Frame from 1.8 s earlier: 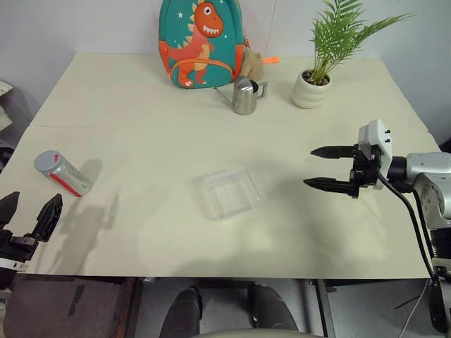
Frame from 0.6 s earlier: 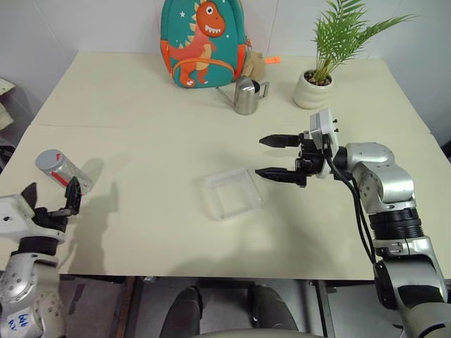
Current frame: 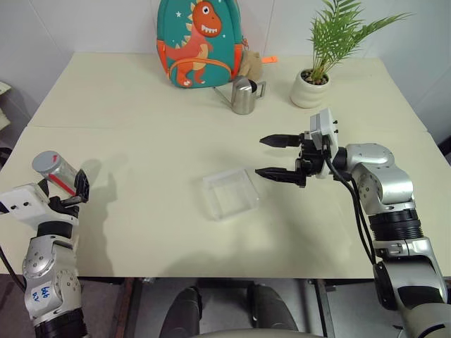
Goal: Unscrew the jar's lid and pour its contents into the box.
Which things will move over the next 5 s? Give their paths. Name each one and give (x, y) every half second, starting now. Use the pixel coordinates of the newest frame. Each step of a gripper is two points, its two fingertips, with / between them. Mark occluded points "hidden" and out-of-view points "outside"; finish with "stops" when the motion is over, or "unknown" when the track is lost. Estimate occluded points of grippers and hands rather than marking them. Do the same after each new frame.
silver jar with red stripe: (64, 176) (64, 176) (76, 167) (120, 150) (196, 138) (222, 145) (226, 149) (227, 154) (226, 165) (223, 169) (219, 169)
grey lid with red arrow: (45, 162) (45, 162) (60, 152) (110, 133) (193, 119) (222, 125) (226, 128) (227, 134) (227, 145) (224, 150) (219, 149)
left gripper: (45, 178)/(81, 169) (38, 171)/(75, 162) (53, 163)/(86, 155) (106, 143)/(131, 143) (193, 126)/(209, 139) (219, 131)/(234, 149) (224, 135)/(238, 154) (226, 141)/(239, 160) (229, 149)/(238, 171) (228, 152)/(234, 177) (225, 152)/(230, 176)
right gripper: (259, 141)/(255, 171) (261, 140)/(256, 170) (262, 134)/(254, 164) (254, 121)/(240, 151) (236, 104)/(210, 132) (233, 103)/(201, 129) (233, 107)/(204, 132) (227, 116)/(206, 140) (218, 129)/(208, 157) (212, 132)/(206, 164) (207, 127)/(201, 164)

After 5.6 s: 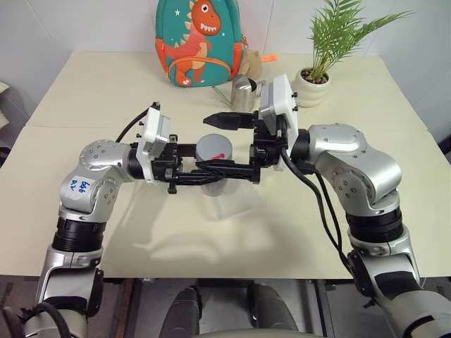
left gripper: (221, 151)/(225, 176) (225, 153)/(232, 177) (219, 149)/(225, 173) (217, 147)/(224, 171) (222, 150)/(229, 174) (226, 151)/(233, 176) stops
right gripper: (202, 121)/(195, 163) (194, 120)/(185, 162) (213, 118)/(204, 161) (242, 120)/(229, 159) (219, 119)/(209, 159) (204, 109)/(192, 150) (197, 117)/(186, 159) (204, 122)/(193, 161) (221, 123)/(209, 163) (240, 125)/(226, 163) (251, 120)/(237, 159)

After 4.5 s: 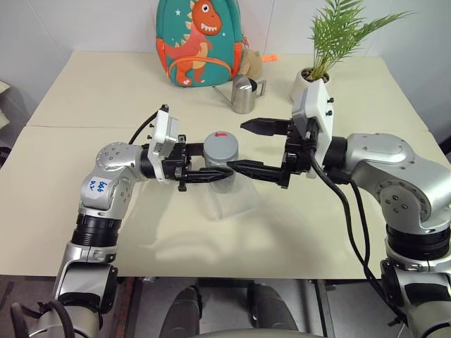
right gripper: (240, 125)/(226, 163) (251, 120)/(237, 159) (217, 124)/(205, 163) (206, 122)/(194, 161) (222, 124)/(209, 163) (238, 128)/(224, 166) (256, 125)/(241, 162) (247, 119)/(232, 157) (228, 125)/(215, 163) (224, 132)/(212, 169) (226, 133)/(215, 168)

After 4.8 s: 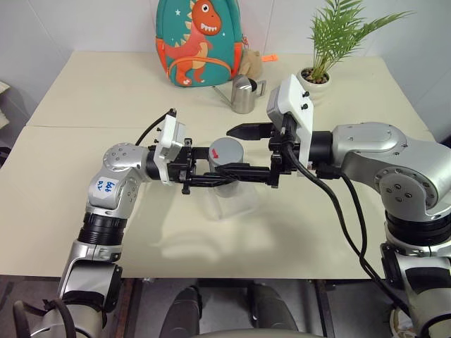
silver jar with red stripe: (225, 171) (225, 171) (225, 171) (225, 171) (210, 159) (194, 148) (196, 134) (198, 117) (226, 135) (241, 148) (241, 161)
grey lid with red arrow: (226, 153) (226, 152) (226, 152) (225, 150) (271, 156) (316, 163) (313, 170) (311, 172) (315, 174) (318, 175) (319, 175)
left gripper: (230, 154)/(237, 177) (230, 154)/(237, 177) (230, 154)/(237, 177) (230, 154)/(237, 177) (213, 143)/(222, 164) (195, 132)/(207, 151) (196, 118)/(209, 139) (197, 101)/(212, 123) (227, 126)/(240, 142) (244, 144)/(256, 154) (245, 162)/(253, 171)
right gripper: (226, 133)/(214, 168) (225, 134)/(215, 167) (225, 134)/(216, 165) (224, 133)/(216, 162) (271, 144)/(261, 163) (319, 156)/(307, 164) (320, 158)/(304, 172) (323, 152)/(302, 175) (316, 157)/(299, 183) stops

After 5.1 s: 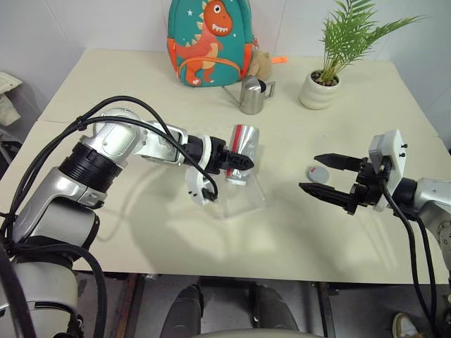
silver jar with red stripe: (242, 154) (247, 146) (252, 137) (226, 134) (183, 132) (140, 131) (203, 122) (247, 132) (229, 128) (198, 120) (173, 125)
left gripper: (247, 156)/(254, 165) (251, 150)/(259, 158) (256, 144)/(263, 151) (225, 137)/(236, 142) (175, 129)/(194, 131) (125, 120)/(151, 120) (198, 116)/(217, 114) (250, 134)/(261, 139) (230, 129)/(243, 136) (193, 118)/(210, 123) (164, 119)/(185, 122)
right gripper: (314, 157)/(298, 184) (309, 162)/(297, 190) (304, 167)/(296, 196) (303, 164)/(296, 194) (303, 156)/(297, 186) (304, 148)/(297, 177) (300, 149)/(293, 178) (297, 151)/(290, 180) (298, 150)/(291, 179) (300, 147)/(293, 178) (300, 145)/(295, 176)

